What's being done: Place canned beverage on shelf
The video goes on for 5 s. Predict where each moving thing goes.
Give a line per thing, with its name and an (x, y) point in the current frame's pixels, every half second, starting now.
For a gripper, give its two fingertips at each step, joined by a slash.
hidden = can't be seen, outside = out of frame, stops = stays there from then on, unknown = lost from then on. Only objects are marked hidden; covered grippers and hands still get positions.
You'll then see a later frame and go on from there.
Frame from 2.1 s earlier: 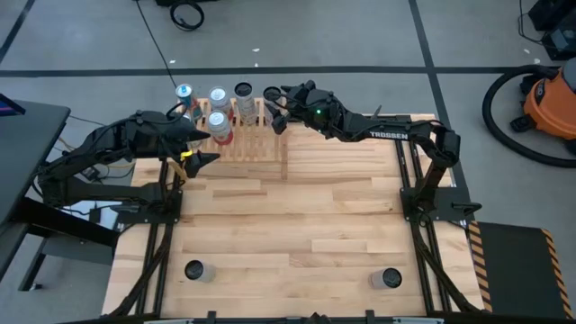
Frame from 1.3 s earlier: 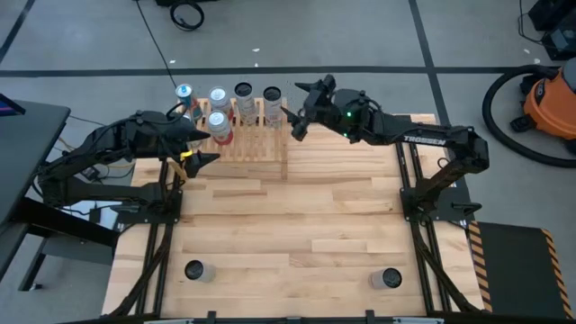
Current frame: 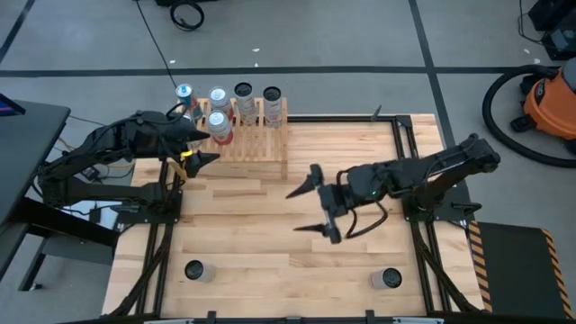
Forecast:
robot's left gripper: (210, 137)/(220, 155) (210, 138)/(219, 156) (207, 160)/(214, 177) (208, 189)/(214, 209) (203, 218)/(213, 238) (191, 240)/(206, 258) (191, 251)/(207, 268) (192, 260)/(208, 277) (190, 264)/(205, 283) stops
robot's right gripper: (294, 229)/(286, 198) (291, 248)/(282, 218) (297, 259)/(287, 228) (294, 253)/(285, 222) stops

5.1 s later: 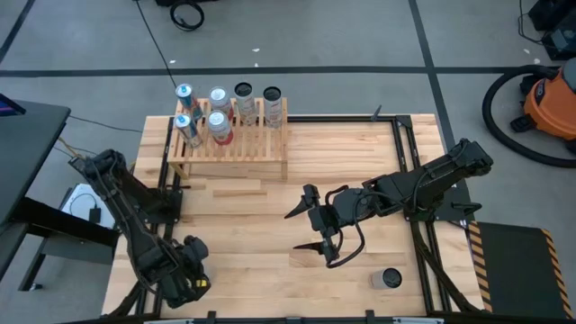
silver can with black lid: (200, 271) (200, 271) (200, 271) (201, 271) (206, 267) (222, 257) (240, 248) (254, 242) (258, 240) stops
robot's left gripper: (190, 263)/(205, 282) (191, 267)/(202, 281) (195, 265)/(204, 279) (194, 265)/(200, 281) (203, 259)/(207, 276) (220, 243)/(220, 262) (235, 234)/(231, 254) (249, 232)/(244, 251) (255, 226)/(249, 246) stops
robot's right gripper: (293, 249)/(285, 219) (293, 249)/(285, 219) (291, 243)/(285, 213) (292, 249)/(282, 220) (275, 260)/(262, 235) (268, 263)/(253, 240) (258, 252)/(246, 230) (260, 251)/(247, 230) (262, 255)/(249, 235) stops

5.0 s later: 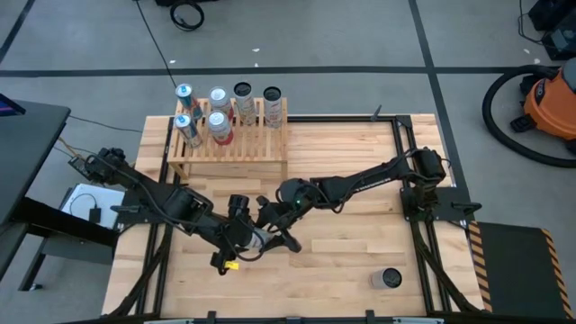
silver can with black lid: (258, 238) (254, 232) (244, 185) (239, 154) (244, 145) (250, 135) (252, 131) (251, 135) stops
robot's left gripper: (255, 223)/(250, 246) (241, 217)/(236, 242) (216, 189)/(218, 214) (206, 178)/(208, 202) stops
robot's right gripper: (259, 253)/(250, 238) (253, 243)/(246, 225) (237, 195)/(238, 176) (232, 162)/(237, 146) (235, 141)/(242, 126) (244, 141)/(250, 126) stops

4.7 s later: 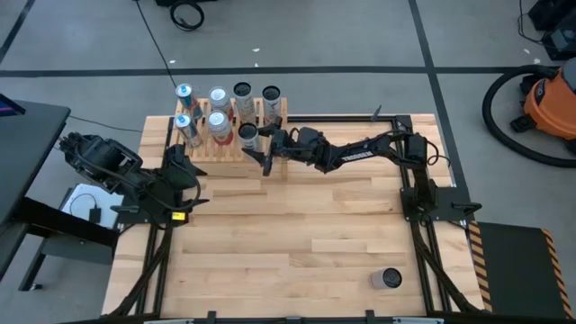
robot's right gripper: (242, 148)/(247, 130) (244, 141)/(250, 124) (244, 141)/(251, 124) (245, 142)/(252, 125) (247, 137)/(254, 119) (248, 138)/(255, 120) (248, 141)/(256, 123) (254, 139)/(262, 122) (255, 142)/(263, 125) stops

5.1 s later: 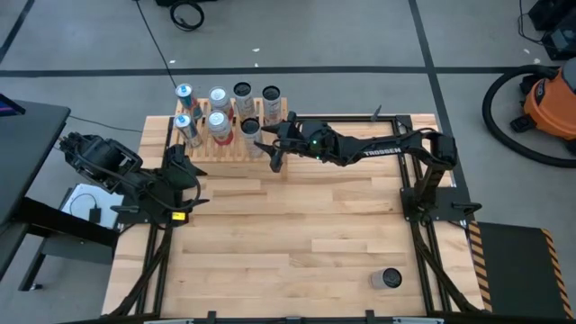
robot's right gripper: (255, 142)/(261, 128) (256, 140)/(262, 126) (256, 138)/(263, 125) (255, 139)/(261, 125) (257, 143)/(262, 129) (262, 141)/(266, 130) (264, 134)/(266, 131) (263, 139)/(263, 139) (264, 139)/(264, 139) (260, 141)/(260, 141) (260, 146)/(260, 146)

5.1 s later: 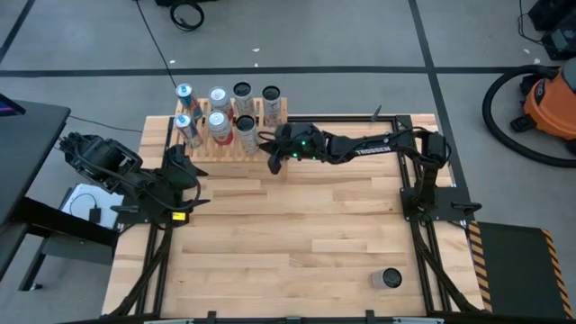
robot's left gripper: (207, 175)/(210, 200) (207, 176)/(210, 200) (207, 175)/(210, 200) (208, 175)/(211, 200) (208, 175)/(211, 200) (209, 174)/(213, 198) (209, 174)/(215, 197) (212, 175)/(218, 198) (214, 176)/(220, 199) (219, 178)/(224, 201) (218, 178)/(225, 200)
robot's right gripper: (259, 146)/(260, 146) (258, 143)/(258, 142) (255, 150)/(256, 150) (255, 139)/(255, 139) (252, 152)/(252, 152) (267, 157)/(267, 156) (296, 183)/(296, 173) (335, 216)/(335, 204) (371, 245)/(374, 234) (384, 258)/(388, 246) (374, 264)/(374, 250)

